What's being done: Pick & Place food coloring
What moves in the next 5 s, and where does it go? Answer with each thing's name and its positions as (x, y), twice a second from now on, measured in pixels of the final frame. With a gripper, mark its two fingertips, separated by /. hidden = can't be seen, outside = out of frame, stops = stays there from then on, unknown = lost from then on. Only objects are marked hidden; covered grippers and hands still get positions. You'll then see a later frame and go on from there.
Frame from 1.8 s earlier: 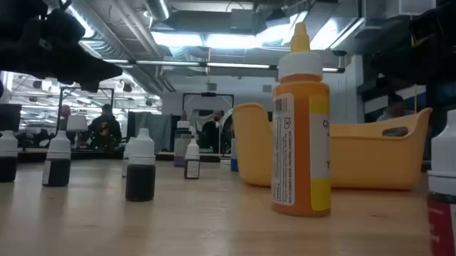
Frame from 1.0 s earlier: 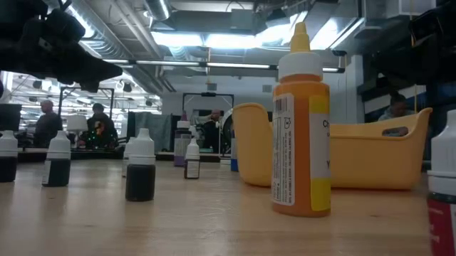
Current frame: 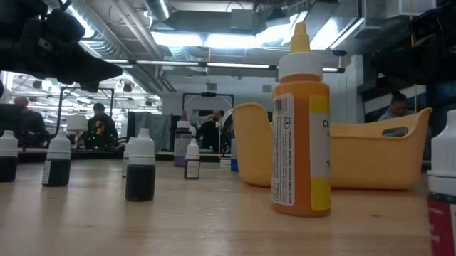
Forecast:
robot's left gripper: (122, 74)/(122, 74) (122, 74)/(122, 74) (122, 74)/(122, 74) (128, 58)/(127, 58) (130, 36)/(130, 35) (157, 26)/(158, 25) (178, 49)/(182, 42) (182, 92)/(185, 86) (185, 121)/(186, 118) (185, 141)/(183, 138) (184, 146)/(183, 143)
robot's right gripper: (378, 64)/(374, 66) (378, 64)/(374, 66) (378, 64)/(374, 65) (377, 55)/(373, 57) (369, 10)/(367, 13) outside (339, 10)/(338, 13) (338, 10)/(338, 13) (341, 15)/(340, 18) stops

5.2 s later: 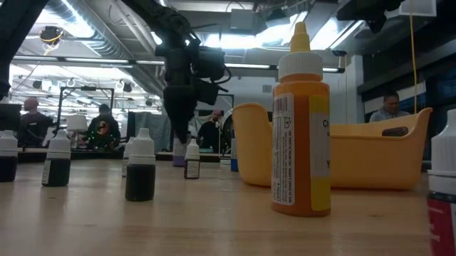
purple food coloring bottle: (182, 141) (188, 88) (192, 3) hidden hidden hidden hidden (267, 135) stops
robot's left gripper: (183, 145)/(182, 144) (191, 90)/(191, 86) (194, 2)/outside outside (262, 67)/(266, 57) (263, 128)/(267, 125) (267, 131)/(273, 126) (243, 53)/(248, 36) (166, 34)/(168, 26) (121, 115)/(118, 111) (129, 143)/(127, 142)
robot's right gripper: (341, 16)/(341, 19) (341, 16)/(341, 19) (342, 15)/(341, 18) (348, 4)/(347, 8) outside/(350, 3) (357, 6)/(355, 9) (361, 9)/(358, 12) (362, 9)/(359, 13) (362, 8)/(359, 12) (357, 12)/(355, 15) (356, 14)/(354, 17)

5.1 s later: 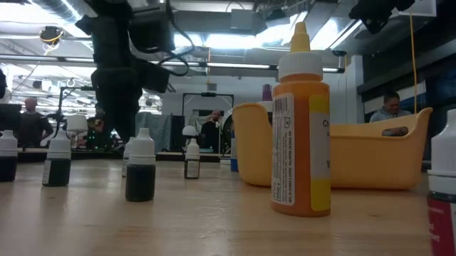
small dark dropper bottle: hidden hidden hidden (158, 121) (182, 58) hidden (323, 38) (329, 76) (336, 126) hidden hidden
robot's left gripper: (128, 147)/(126, 145) (129, 158)/(127, 155) (129, 161)/(129, 158) (139, 151)/(139, 150) (184, 53)/(184, 48) (237, 2)/outside (302, 10)/(305, 3) (337, 92)/(340, 88) (341, 131)/(345, 129) (342, 153)/(346, 152) (338, 158)/(344, 157)

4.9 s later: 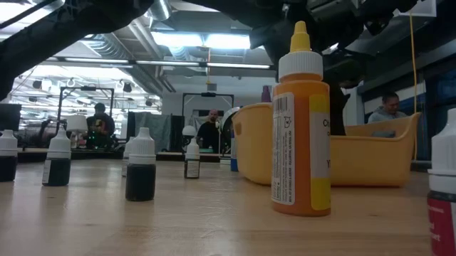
small dark dropper bottle: (6, 158) (6, 158) (6, 158) (6, 158) (6, 158) (6, 158) (6, 158) (9, 151) (31, 116) (126, 13) (214, 0)
robot's left gripper: (339, 158)/(344, 157) (341, 141)/(350, 139) (258, 43)/(261, 32) (122, 30)/(114, 20) (9, 27)/(2, 6) (12, 116)/(3, 109) (6, 163)/outside (1, 174)/outside (25, 136)/(24, 131) (136, 12)/(138, 4) (243, 0)/outside

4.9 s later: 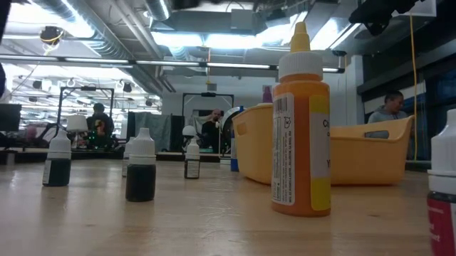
robot's left gripper: outside (305, 50)/(308, 44) (314, 111)/(317, 108) (317, 137)/(319, 135) (318, 156)/(320, 155) (315, 160)/(318, 160) (316, 160)/(318, 159) (315, 157)/(319, 156) (289, 48)/(293, 36) (174, 36)/(170, 25) (123, 89)/(116, 80)

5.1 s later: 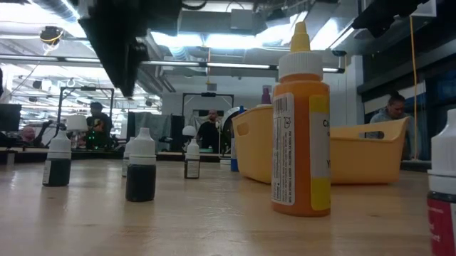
small dark dropper bottle: (130, 159) (130, 159) (130, 159) (130, 158) (134, 139) (175, 52) (220, 2) (256, 4) hidden hidden hidden
robot's left gripper: (128, 100)/(120, 91) (133, 143)/(117, 139) (141, 155)/(128, 151) (136, 166)/(128, 163) (132, 156)/(129, 154) (179, 52)/(178, 46) (220, 3)/outside (299, 16)/(300, 10) (322, 98)/(323, 95) (339, 138)/(339, 137) (335, 165)/(334, 165)

